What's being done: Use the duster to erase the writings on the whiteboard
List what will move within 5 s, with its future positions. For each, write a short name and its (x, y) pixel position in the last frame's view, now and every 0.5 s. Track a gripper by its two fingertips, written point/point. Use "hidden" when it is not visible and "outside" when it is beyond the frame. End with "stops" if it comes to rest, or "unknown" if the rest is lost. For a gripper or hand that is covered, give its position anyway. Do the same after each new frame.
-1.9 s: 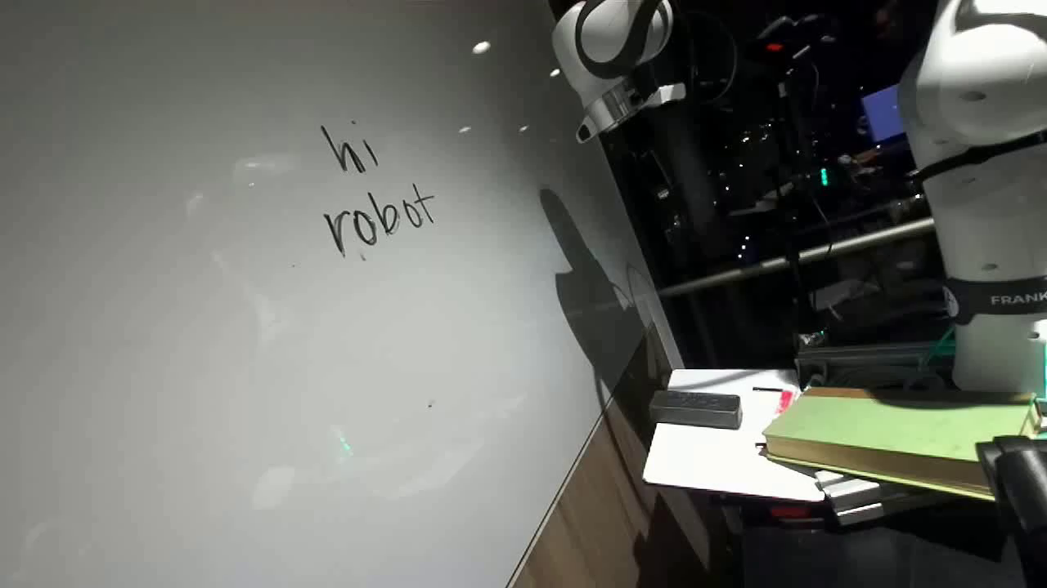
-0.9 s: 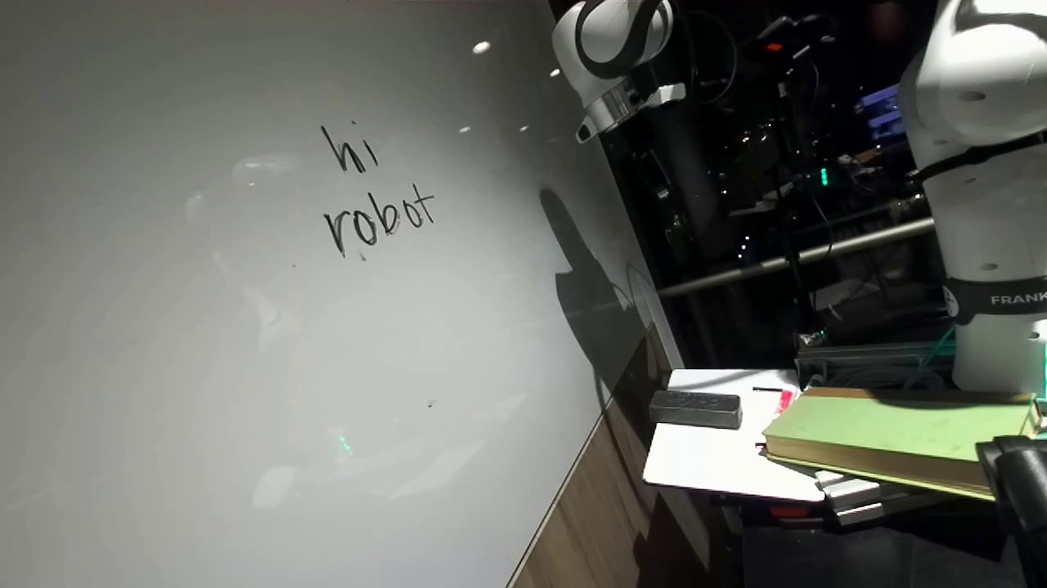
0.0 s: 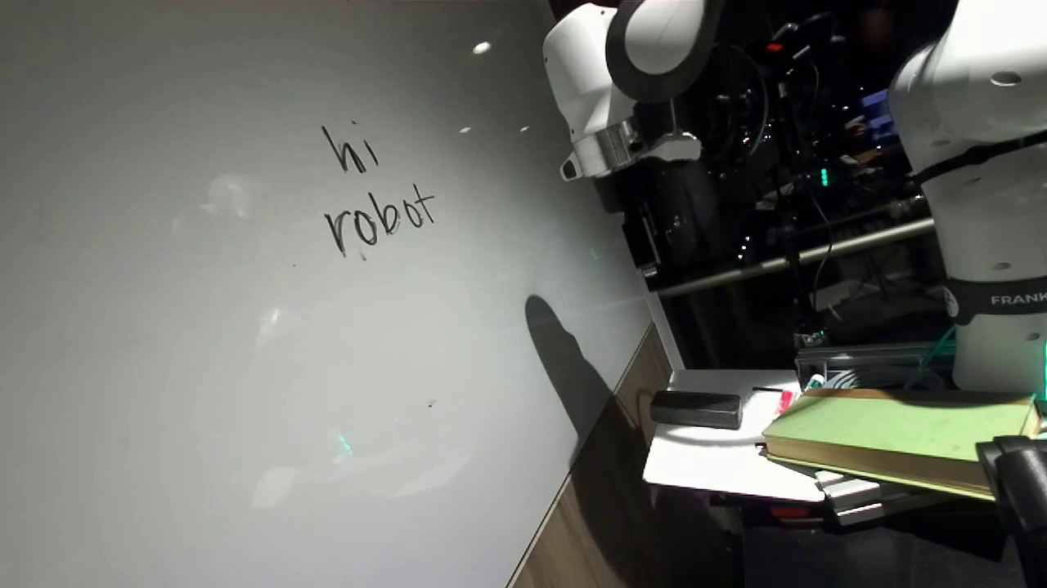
black whiteboard duster: (695, 410) (695, 410) (695, 410) (695, 410) (695, 410) (694, 407) (647, 381) (537, 310) (465, 251) (421, 213) (394, 165)
gripper: (654, 264)/(657, 285) (659, 307)/(659, 339) (688, 346)/(688, 381) (700, 380)/(702, 416) (695, 383)/(696, 418) (696, 395)/(696, 416) (660, 379)/(661, 398) (544, 302)/(541, 318) (467, 240)/(455, 251) (438, 214)/(424, 223) (418, 173)/(400, 179)

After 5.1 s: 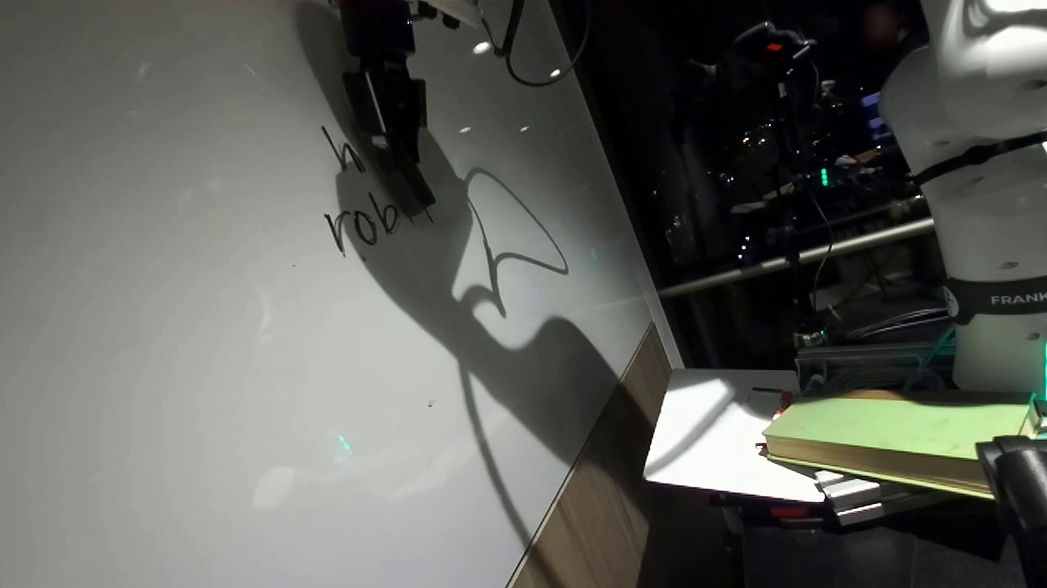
black whiteboard duster: (391, 158) (323, 120) (278, 167) (327, 170) (397, 157) (430, 185) (448, 220) (442, 218) (407, 207) (306, 219) (204, 230)
gripper: (412, 162)/(394, 167) (342, 122)/(316, 121) (304, 176)/(273, 178) (352, 178)/(328, 182) (414, 155)/(397, 162) (447, 188)/(434, 198) (463, 219)/(454, 235) (458, 215)/(447, 231) (429, 201)/(416, 217) (317, 195)/(292, 214) (240, 217)/(205, 240)

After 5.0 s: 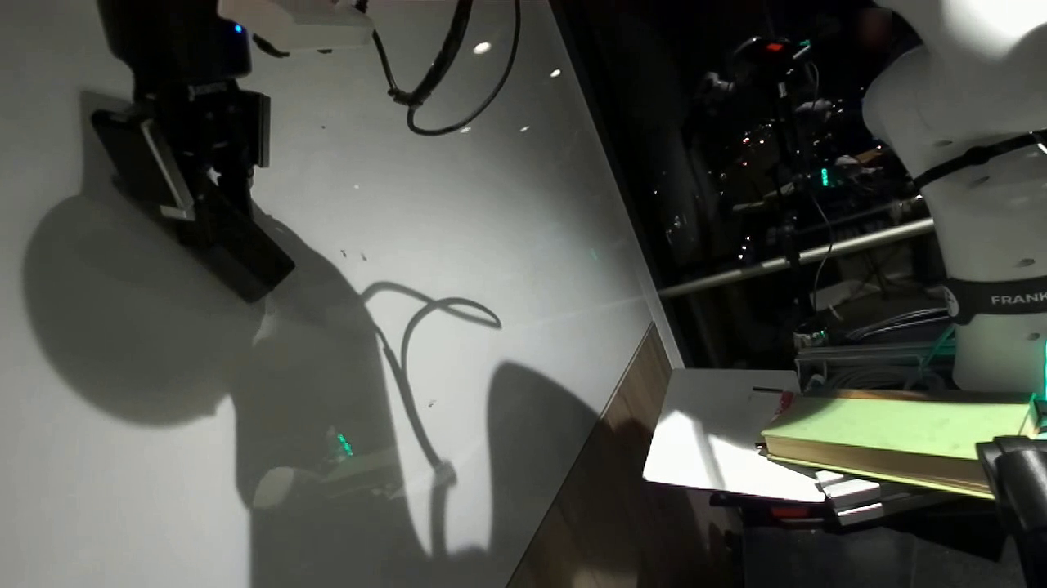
black whiteboard duster: (204, 230) (349, 310) (518, 334) (623, 364) (662, 380) (683, 395) (675, 396) (681, 399) (683, 399) (688, 401) (691, 402)
gripper: (240, 217)/(205, 240) (370, 294)/(356, 322) (522, 321)/(528, 346) (618, 349)/(627, 369) (658, 365)/(667, 384) (683, 381)/(690, 402) (679, 381)/(679, 402) (684, 386)/(682, 406) (684, 386)/(682, 406) (692, 387)/(690, 407) (688, 378)/(686, 412)

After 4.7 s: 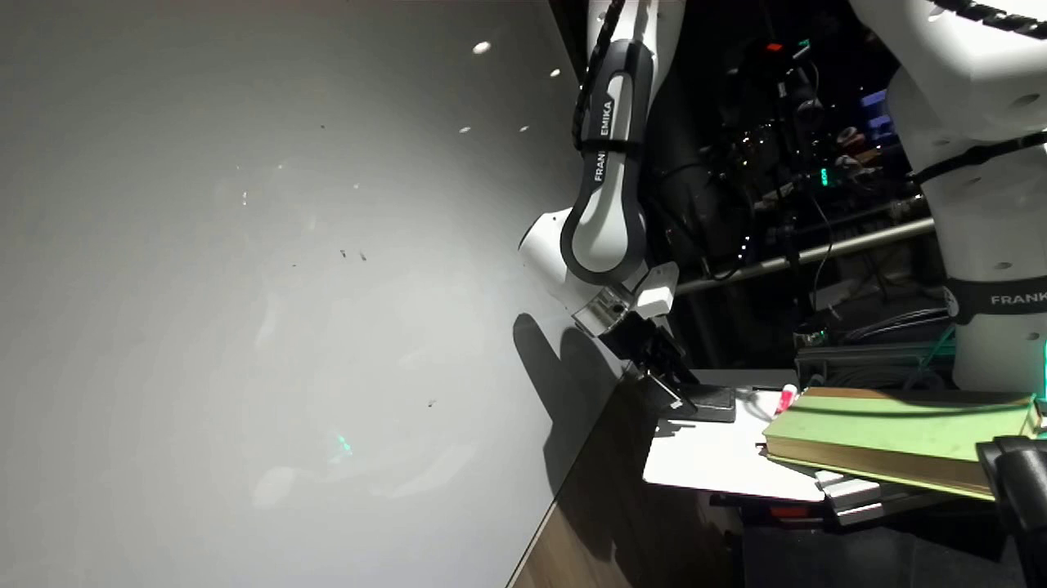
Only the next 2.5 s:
gripper: (693, 385)/(692, 410) (677, 375)/(674, 408) (617, 321)/(616, 350) (591, 262)/(595, 281) stops

